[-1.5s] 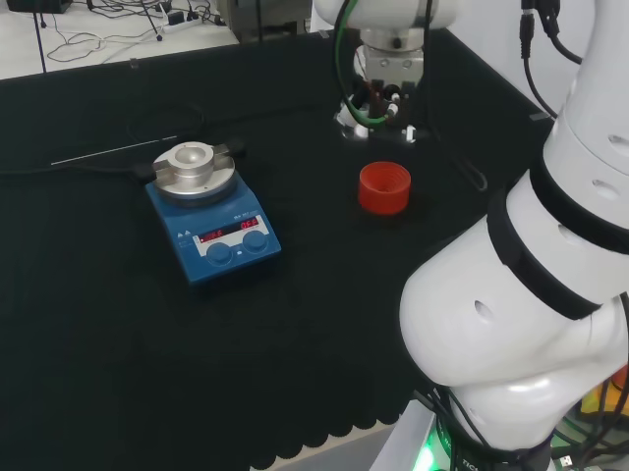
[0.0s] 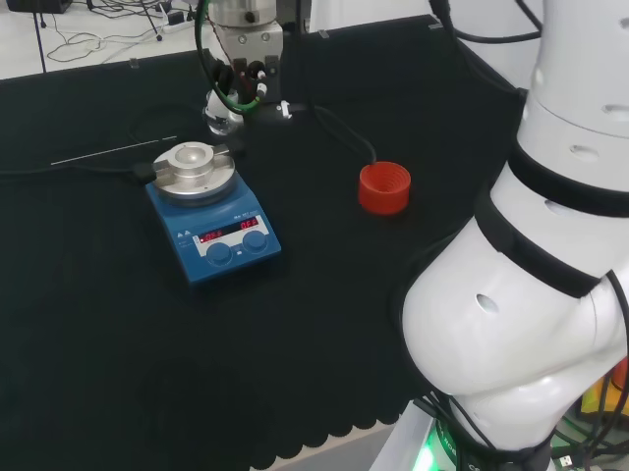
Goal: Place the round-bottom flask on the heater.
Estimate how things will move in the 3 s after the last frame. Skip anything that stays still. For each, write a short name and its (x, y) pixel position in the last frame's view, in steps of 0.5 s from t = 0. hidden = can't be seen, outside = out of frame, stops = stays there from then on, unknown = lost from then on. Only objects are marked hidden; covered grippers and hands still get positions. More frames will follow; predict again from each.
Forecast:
round-bottom glass flask: (224, 112) (214, 119) (213, 121) (196, 130) (189, 135) stops
robot's hand: (222, 108) (212, 114) (213, 118) (191, 127) (186, 132) (197, 134) (193, 137)

